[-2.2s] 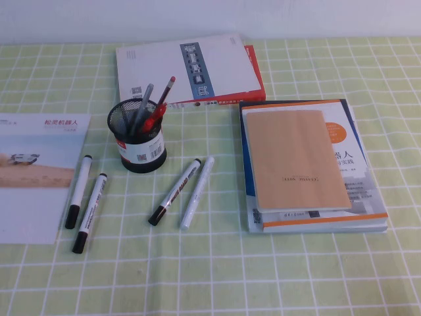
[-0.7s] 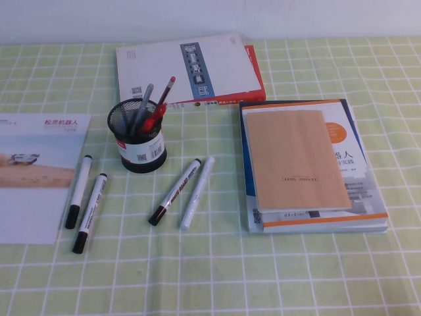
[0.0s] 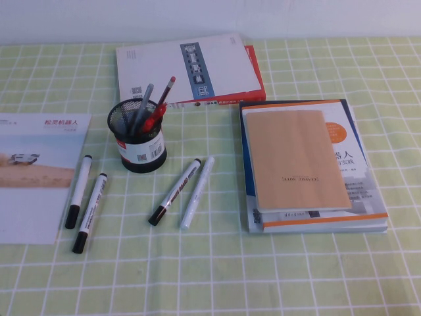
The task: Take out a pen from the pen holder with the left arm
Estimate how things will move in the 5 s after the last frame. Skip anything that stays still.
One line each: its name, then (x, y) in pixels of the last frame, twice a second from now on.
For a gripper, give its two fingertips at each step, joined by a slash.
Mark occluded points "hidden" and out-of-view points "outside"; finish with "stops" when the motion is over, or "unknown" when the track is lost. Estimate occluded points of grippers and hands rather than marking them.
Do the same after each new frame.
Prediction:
robot's left gripper: outside (29, 168)/(29, 168) (110, 155)/(110, 155) (113, 156)/(113, 156) (135, 146)/(137, 147) (130, 140)/(152, 148) (140, 128)/(160, 138) (143, 120)/(162, 131) (146, 118)/(162, 128) (144, 113)/(156, 121) (147, 114)/(152, 116)

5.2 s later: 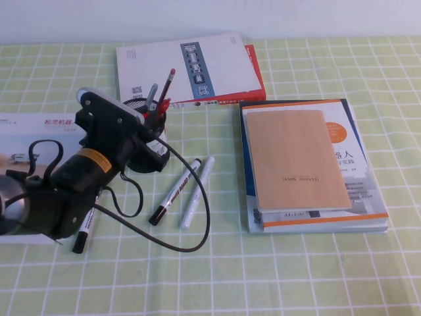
red and black marker pen: (151, 128) (142, 130) (126, 101) (77, 120) (93, 184) (104, 225) (105, 227) (107, 226) (111, 226) (115, 229) (115, 229)
red pencil with eraser: (155, 113) (156, 124) (144, 138) stops
robot's left gripper: (147, 114)/(152, 116) (142, 101)/(146, 103) (123, 64)/(128, 67) (71, 89)/(76, 90) (89, 173)/(94, 173) (115, 187)/(119, 189) (119, 193)/(123, 195) (123, 193)/(126, 195) (122, 188)/(133, 192) (110, 181)/(125, 186) (94, 161)/(94, 161)

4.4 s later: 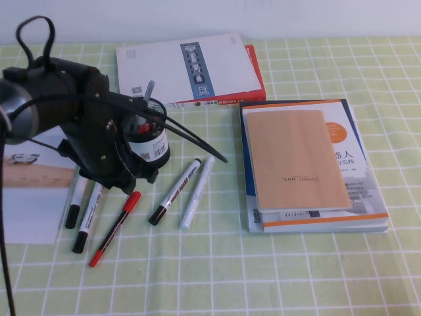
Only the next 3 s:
robot's left gripper: (114, 183)/(129, 188) (102, 163)/(104, 164) (52, 186)/(52, 186) (32, 212)/(32, 212) outside outside outside

